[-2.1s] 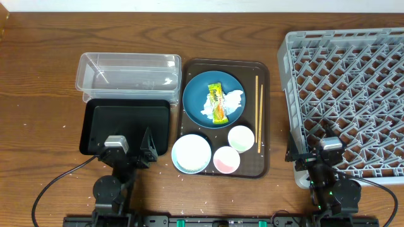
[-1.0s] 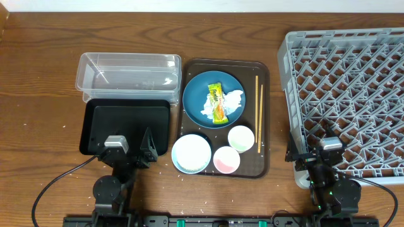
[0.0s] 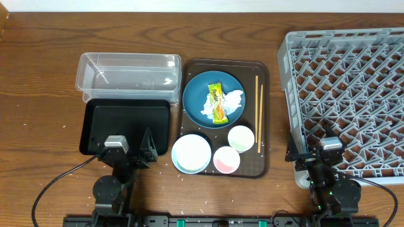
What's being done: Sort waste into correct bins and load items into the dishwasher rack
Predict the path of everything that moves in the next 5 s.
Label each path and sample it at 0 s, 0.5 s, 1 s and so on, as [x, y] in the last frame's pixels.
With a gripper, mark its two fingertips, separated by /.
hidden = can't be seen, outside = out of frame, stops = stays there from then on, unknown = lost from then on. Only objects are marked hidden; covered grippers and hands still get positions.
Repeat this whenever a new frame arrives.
pink cup: [227, 160] [227, 160] [227, 160] [227, 160] [227, 160] [227, 160] [221, 156] [216, 137] [211, 121] [231, 114] [296, 113]
robot's left gripper: [118, 130]/[148, 129] [120, 129]/[149, 129] [123, 124]/[154, 128] [142, 112]/[171, 114] [179, 145]/[204, 152] [209, 151]/[225, 157] [212, 157]/[212, 157] [202, 126]/[203, 126] [206, 125]/[207, 125] [204, 123]/[208, 126] [194, 120]/[207, 120]
robot's right gripper: [289, 131]/[324, 126] [290, 130]/[325, 125] [282, 136]/[316, 125] [287, 108]/[321, 101] [278, 108]/[307, 105] [278, 110]/[306, 108] [279, 110]/[305, 109] [267, 111]/[285, 102] [225, 138]/[229, 107] [216, 132]/[218, 115] [319, 113]/[334, 119]

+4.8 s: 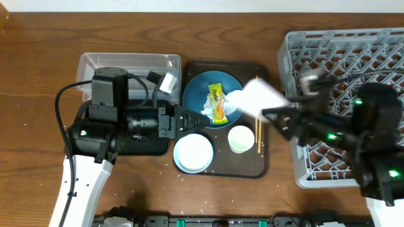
pink cup: [262, 101] [347, 131] [335, 144] [333, 144] [333, 144] [333, 144] [333, 144] hidden hidden [333, 144] [333, 144]
pale green cup: [241, 139] [241, 139] [241, 139] [241, 139] [241, 139] [237, 132] [213, 108] [219, 109] [231, 103] [332, 102] hidden
robot's left gripper: [199, 119]/[209, 121] [193, 120]/[207, 120] [192, 121]/[206, 120] [204, 131]/[228, 138] [221, 137]/[236, 143] [231, 142]/[231, 142] [204, 108]/[205, 108] [205, 114]/[205, 114] stops
robot's right gripper: [268, 109]/[279, 103] [343, 128]/[359, 139] [327, 128]/[352, 148] [321, 98]/[347, 113] [314, 102]/[338, 116] [311, 103]/[335, 115] [254, 115]/[269, 98] [208, 132]/[215, 108] [223, 122]/[231, 106] [322, 112]/[343, 119] [386, 128]/[400, 146]

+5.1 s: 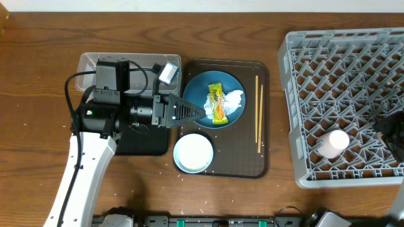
light blue bowl: [193, 153] [193, 153] [194, 151] [195, 146] [185, 138] [167, 129] [153, 118] [151, 117] [151, 118] [155, 120] [178, 125]
white rice: [193, 153] [193, 153] [194, 151] [195, 147] [185, 139] [167, 130] [144, 131] [141, 134] [142, 134] [143, 133] [145, 132]
robot's left gripper: [204, 114]/[205, 113] [204, 114]/[205, 113] [205, 140]/[221, 142] [207, 145]/[217, 147] [211, 151]/[211, 151] [180, 120]/[181, 120] [152, 108]/[152, 108] [146, 106]/[146, 105] [146, 107]/[146, 107] [151, 112]/[151, 111] [183, 124]/[184, 124]
robot's right gripper: [381, 131]/[395, 149] [360, 120]/[377, 145] [325, 96]/[350, 109] [318, 98]/[344, 112] [318, 99]/[344, 112] [318, 99]/[344, 112] stops

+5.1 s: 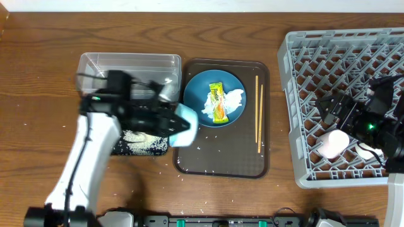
light blue bowl: [182, 125] [207, 149] stops
yellow snack wrapper: [218, 103] [218, 103] [218, 103] [218, 103] [213, 103] [207, 102] hidden [157, 81] stops
robot's left gripper: [193, 129]/[193, 129] [222, 151]/[225, 152] [217, 137]/[238, 142] [204, 92]/[224, 97] [214, 99]/[217, 100] [198, 78]/[199, 78] [142, 52]/[153, 50] [183, 69]/[199, 70] [221, 98]/[235, 111] [222, 101]/[223, 102] [166, 56]/[175, 59]

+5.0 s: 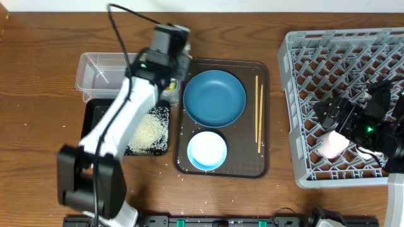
yellow snack wrapper: [157, 81] hidden [146, 86] stops
dark blue plate: [215, 98] [215, 98] [215, 98] [215, 98] [215, 98] [215, 98] [215, 98] [215, 98] [215, 98] [235, 90] [285, 67]
robot's left gripper: [166, 56]/[175, 59] [146, 65]/[176, 68] [147, 82]/[181, 90] [129, 95]/[165, 99] [125, 124]/[157, 128] [132, 130]/[162, 134] stops
robot's right gripper: [315, 106]/[341, 121] [314, 106]/[341, 121] [314, 106]/[341, 121] [314, 106]/[341, 121] [314, 106]/[341, 121] [314, 106]/[341, 121] [314, 106]/[341, 121] [292, 96]/[318, 102] [240, 86]/[260, 88] [240, 104]/[244, 105] [296, 73]/[296, 73]

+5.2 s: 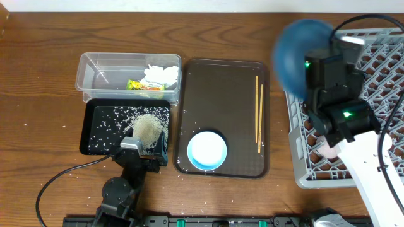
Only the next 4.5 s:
light blue bowl: [207, 151] [207, 151] [207, 151] [207, 151] [207, 151] [207, 151] [207, 151] [206, 149] hidden [396, 79]
dark blue plate: [306, 59] [334, 58] [362, 57] [353, 56] [337, 68] [324, 81] stops
robot's right gripper: [352, 68]/[352, 68] outside [384, 56]/[384, 56] [370, 61]/[384, 54] [335, 61]/[352, 48] [256, 87]/[278, 67] [217, 131]/[230, 125] [223, 143]/[223, 143] [299, 80]/[299, 80] [398, 65]/[398, 65]

